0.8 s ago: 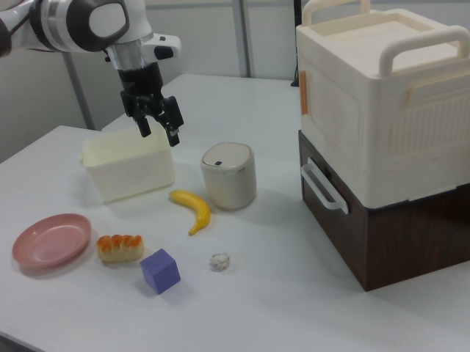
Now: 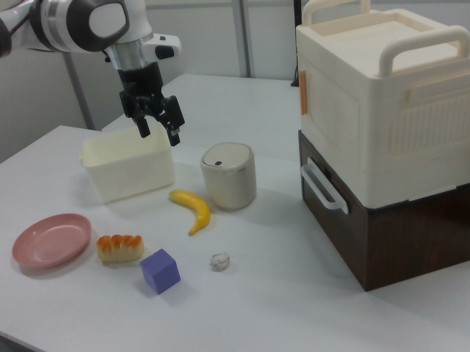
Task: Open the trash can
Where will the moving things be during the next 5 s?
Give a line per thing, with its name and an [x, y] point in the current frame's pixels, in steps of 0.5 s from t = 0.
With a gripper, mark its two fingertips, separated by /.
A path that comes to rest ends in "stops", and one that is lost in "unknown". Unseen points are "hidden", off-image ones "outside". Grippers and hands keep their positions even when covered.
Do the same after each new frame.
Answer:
gripper: [176, 144]/[148, 136] [174, 146]/[145, 139] [174, 146]/[145, 141] [173, 146]/[144, 139] [174, 143]/[145, 137] [173, 143]/[146, 137] [187, 131]/[183, 130] [205, 133]/[205, 133] [217, 144]/[217, 144] [220, 154]/[220, 154] [223, 162]/[223, 162]

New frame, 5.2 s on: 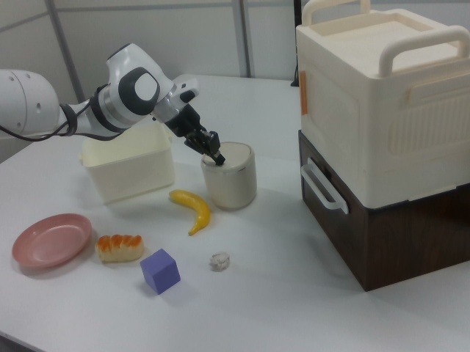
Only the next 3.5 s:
gripper: [223, 162]/[223, 162] [228, 127]/[228, 127] [207, 125]/[207, 125] [165, 148]/[163, 147] [160, 151]/[148, 146] [167, 146]/[140, 136] stops

